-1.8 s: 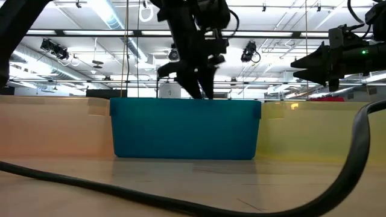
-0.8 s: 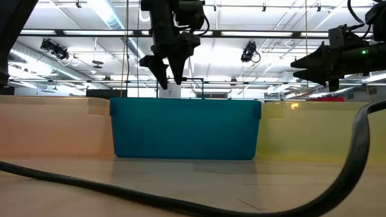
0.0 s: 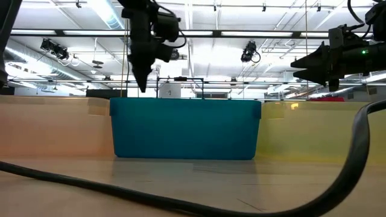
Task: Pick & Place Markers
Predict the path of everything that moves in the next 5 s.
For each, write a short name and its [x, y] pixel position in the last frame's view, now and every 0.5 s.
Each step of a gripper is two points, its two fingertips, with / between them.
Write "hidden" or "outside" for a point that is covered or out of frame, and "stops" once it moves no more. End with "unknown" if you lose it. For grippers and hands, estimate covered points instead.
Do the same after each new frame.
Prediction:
translucent orange bin: [62, 127] [62, 127] [62, 127] [62, 127] [62, 127] [62, 123] [62, 113] [62, 128] stops
robot's left gripper: [143, 92]/[144, 89] [111, 108]/[109, 106] [108, 116]/[100, 117] [110, 123]/[100, 124] [96, 129]/[81, 130] [104, 139]/[85, 140] [102, 141]/[83, 142] [95, 142]/[88, 142] [92, 141]/[89, 141] [104, 127]/[102, 128] [119, 110]/[117, 110]

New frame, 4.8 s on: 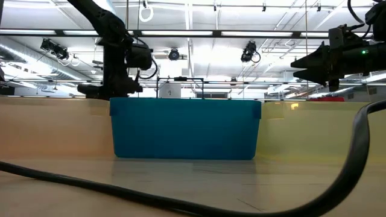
yellow marker: hidden hidden [142, 96] [159, 92] [179, 86] [186, 83] [179, 99] hidden hidden hidden hidden
robot's left gripper: [114, 116]/[112, 117] [120, 105]/[118, 105] [135, 100]/[133, 100] [159, 94]/[157, 95] [182, 90]/[179, 90] [187, 88]/[184, 88] [182, 109]/[179, 110] [177, 141]/[173, 141] [181, 141]/[170, 143] [196, 121]/[176, 126] [188, 96]/[186, 99]

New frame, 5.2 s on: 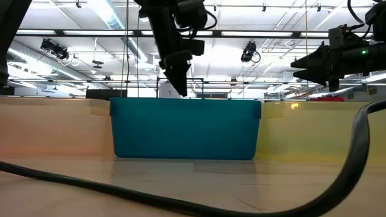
robot's left gripper: [182, 94]/[185, 96] [165, 100]/[178, 100] [148, 104]/[163, 104] [147, 102]/[162, 102] [147, 117]/[162, 117] [149, 132]/[164, 133] [149, 139]/[164, 140] [155, 142]/[166, 142] [160, 142]/[162, 142] [160, 134]/[162, 134] [159, 114]/[161, 114]

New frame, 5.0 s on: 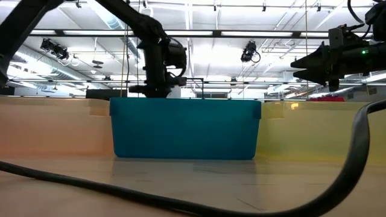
teal marker: hidden [163, 95] [166, 83] [148, 69] [115, 72] hidden hidden hidden hidden hidden hidden
robot's left gripper: [159, 114]/[161, 114] [160, 98]/[162, 98] [161, 85]/[161, 84] [144, 73]/[142, 72] [118, 78]/[114, 78] [107, 107]/[104, 107] [109, 126]/[106, 126] [114, 132]/[106, 132] [124, 122]/[103, 122] [133, 96]/[114, 96] [134, 94]/[128, 92]

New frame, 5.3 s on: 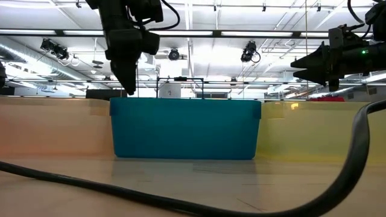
robot's left gripper: [132, 95]/[133, 91] [135, 97]/[148, 93] [134, 105]/[148, 103] [140, 119]/[155, 118] [136, 130]/[150, 130] [137, 136]/[150, 137] [140, 141]/[153, 141] [147, 141]/[149, 141] [145, 135]/[148, 135] [144, 113]/[147, 113] [141, 102]/[143, 102]

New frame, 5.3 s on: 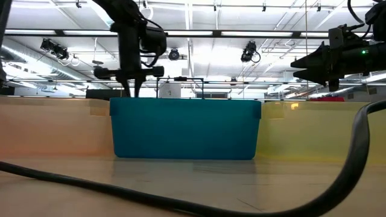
pink marker: hidden [114, 101] [107, 99] [103, 97] hidden hidden hidden hidden hidden hidden hidden
robot's left gripper: [132, 104]/[135, 103] [116, 102]/[119, 102] [108, 101]/[111, 101] [100, 99]/[104, 98] [91, 121]/[95, 121] [97, 140]/[101, 141] [87, 141]/[108, 141] [90, 123]/[114, 120] [107, 109]/[123, 102] [129, 89]/[140, 82] [117, 91]/[128, 86]

